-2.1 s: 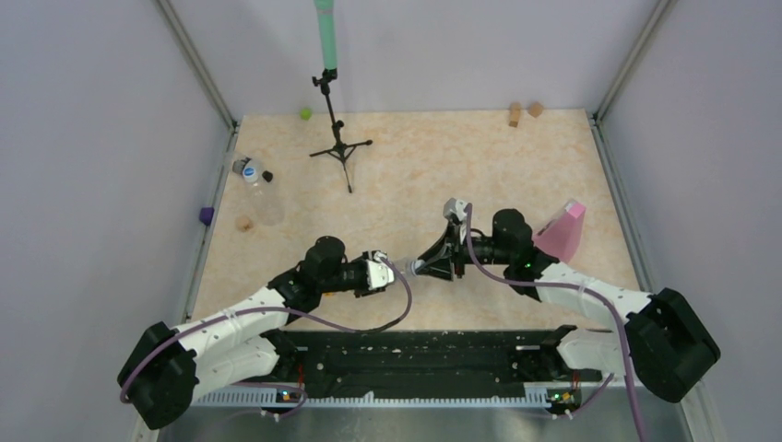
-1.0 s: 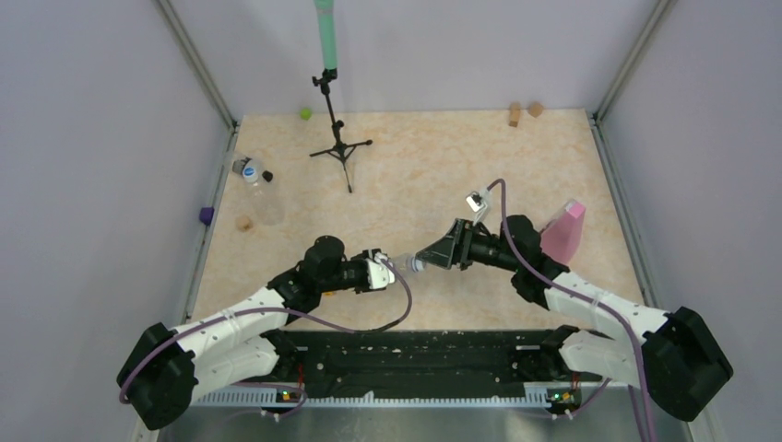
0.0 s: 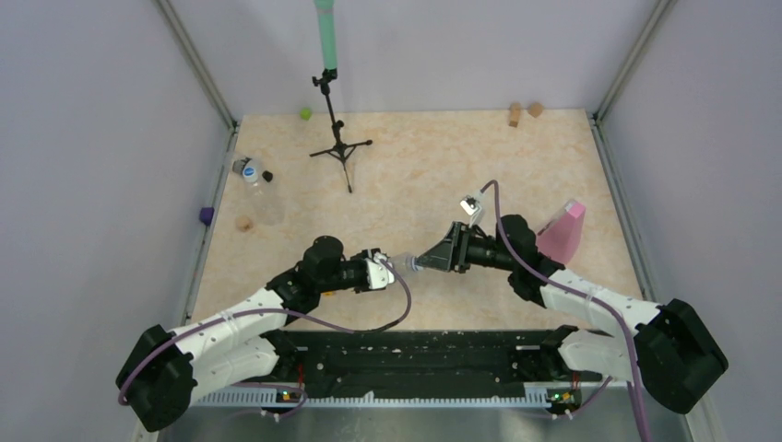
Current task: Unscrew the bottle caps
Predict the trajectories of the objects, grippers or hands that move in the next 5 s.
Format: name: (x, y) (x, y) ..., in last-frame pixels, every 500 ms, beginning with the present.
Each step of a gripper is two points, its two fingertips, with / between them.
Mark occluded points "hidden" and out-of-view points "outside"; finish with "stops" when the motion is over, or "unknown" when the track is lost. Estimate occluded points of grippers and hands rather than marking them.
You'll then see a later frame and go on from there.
robot's right gripper: (416, 260)/(422, 260) (420, 263)/(424, 261) (428, 248)/(433, 242) (443, 204)/(452, 203) (451, 199)/(459, 199) (463, 195)/(471, 195) (455, 193)/(473, 193) (409, 213)/(421, 207) (412, 250)/(422, 242) (394, 253)/(404, 245) (390, 247)/(396, 243)

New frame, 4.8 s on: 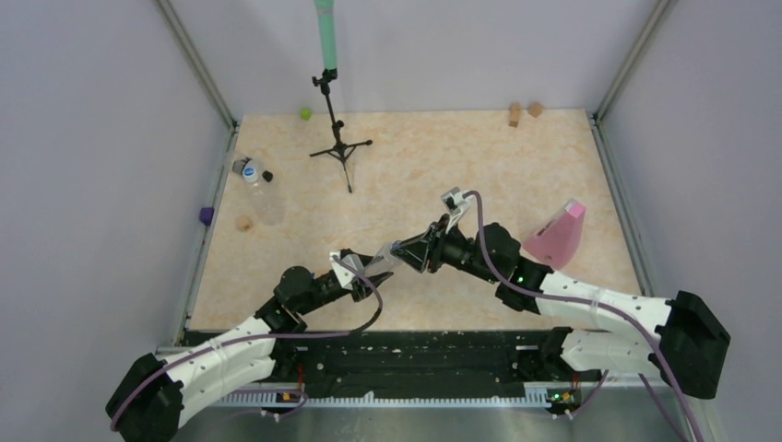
small clear bottle with pink label: (379, 263) (379, 261) (379, 260) (408, 245) (457, 219) (497, 196) (490, 189) (486, 187) stops
robot's left gripper: (386, 258)/(393, 271) (384, 257)/(391, 269) (384, 255)/(391, 268) (375, 241)/(395, 271) (366, 235)/(390, 263) (361, 233)/(386, 261) (359, 234)/(385, 260) (360, 236)/(386, 263) (360, 237)/(386, 263) (357, 235)/(384, 260) (345, 233)/(377, 249)
robot's right gripper: (392, 248)/(398, 244) (389, 249)/(397, 242) (390, 247)/(395, 243) (408, 238)/(415, 235) (486, 182)/(495, 184) (507, 169)/(516, 172) (497, 164)/(506, 166) (492, 162)/(503, 164) (485, 161)/(505, 163) (486, 151)/(507, 153) (442, 218)/(458, 213)

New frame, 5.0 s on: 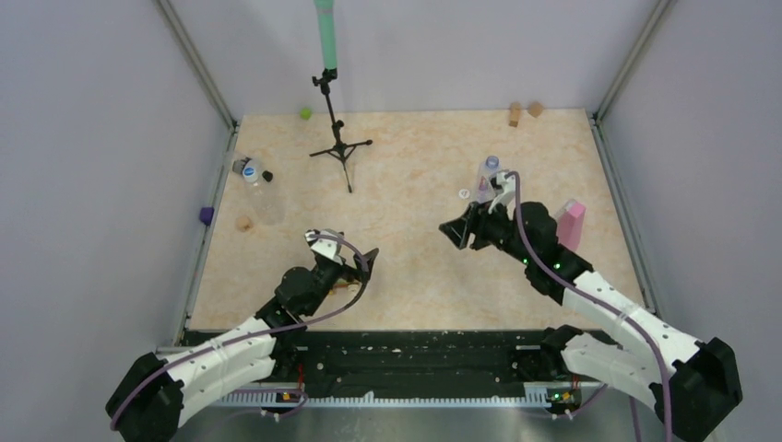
clear bottle with blue-and-white cap: (263, 197) hidden hidden hidden hidden hidden (257, 190) (346, 220) (397, 265) (409, 281) (411, 286)
robot's left gripper: (345, 232)/(377, 248) (322, 222)/(357, 223) (247, 176)/(284, 159) (227, 179)/(261, 162) (229, 176)/(258, 162) (242, 180)/(257, 174) (243, 170)/(260, 165) (327, 184)/(339, 188) (394, 239)/(401, 247) (405, 246)/(410, 256) (412, 252)/(415, 262)
robot's right gripper: (441, 225)/(456, 220) (440, 256)/(453, 252) (440, 256)/(453, 251) (440, 256)/(453, 251) (439, 257)/(452, 253) (439, 259)/(451, 256) (440, 258)/(453, 256) (441, 246)/(454, 245) (433, 250)/(441, 246) (417, 267)/(424, 260) (409, 272)/(413, 266)

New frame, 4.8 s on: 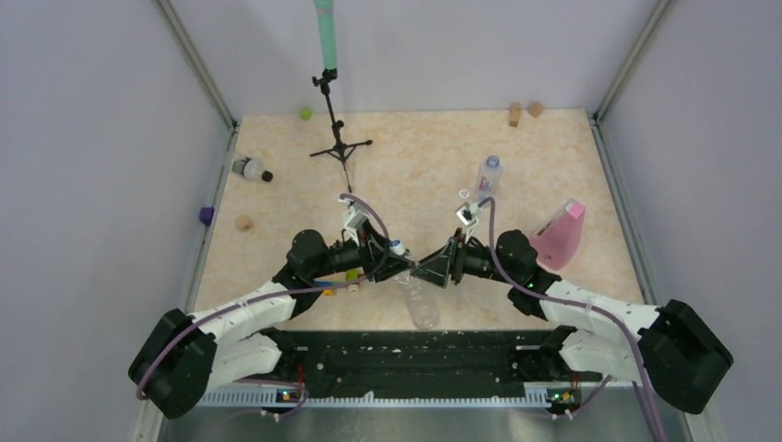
clear bottle with blue-and-white cap: (413, 287) (407, 286) (409, 286) (420, 268) (427, 255) (428, 253) (427, 255) (423, 257) (402, 260) (396, 273) (395, 274)
robot's left gripper: (411, 252)/(415, 262) (412, 249)/(415, 260) (407, 242)/(414, 257) (402, 238)/(415, 257) (418, 252)/(426, 273) (430, 246)/(435, 265) (434, 250)/(439, 263) (431, 252)/(437, 263) (402, 257)/(413, 270) (404, 267)/(413, 285) (404, 269)/(412, 287)
robot's right gripper: (411, 270)/(417, 263) (406, 271)/(410, 265) (408, 269)/(412, 264) (422, 253)/(427, 250) (438, 242)/(442, 239) (437, 241)/(441, 238) (437, 243)/(440, 240) (437, 247)/(442, 244) (436, 246)/(447, 243) (431, 263)/(439, 261) (431, 260)/(440, 257)

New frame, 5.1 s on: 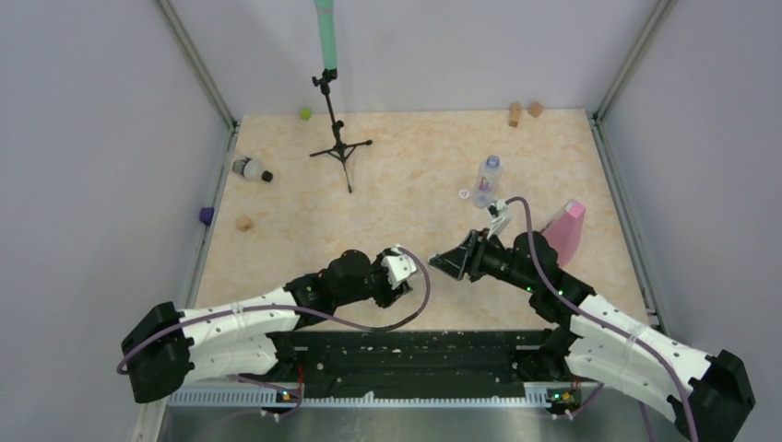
clear bottle with blue-and-white cap: (395, 275) (395, 275) (393, 274) (390, 274) (387, 274) (383, 277) stops
robot's right gripper: (431, 259)/(439, 257) (429, 261)/(435, 260) (430, 260)/(435, 259) (423, 259)/(427, 258) (420, 263)/(427, 261) (427, 266)/(436, 263) (423, 269)/(428, 268) (423, 272)/(427, 270) (425, 285)/(427, 277) (431, 275)/(435, 262) (430, 270)/(440, 266)

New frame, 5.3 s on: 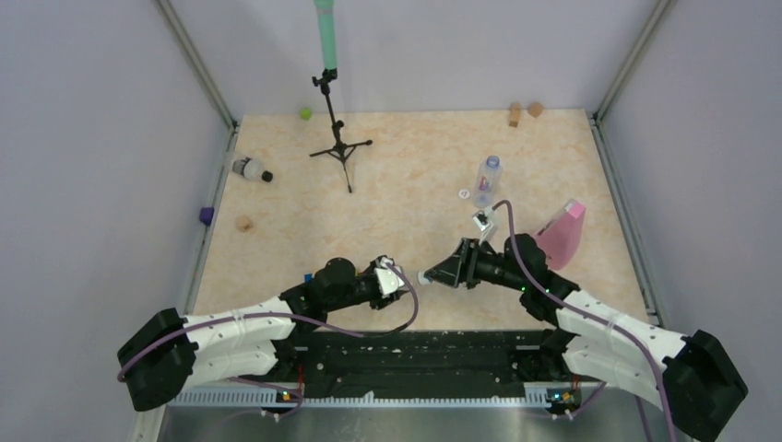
robot's right gripper: (425, 272)/(434, 271) (423, 275)/(426, 275) (421, 277)/(427, 276) (423, 276)/(430, 274) (423, 278)/(433, 275) (422, 278)/(429, 276) (423, 279)/(429, 276) (426, 282)/(429, 273) (430, 287)/(430, 276) stops

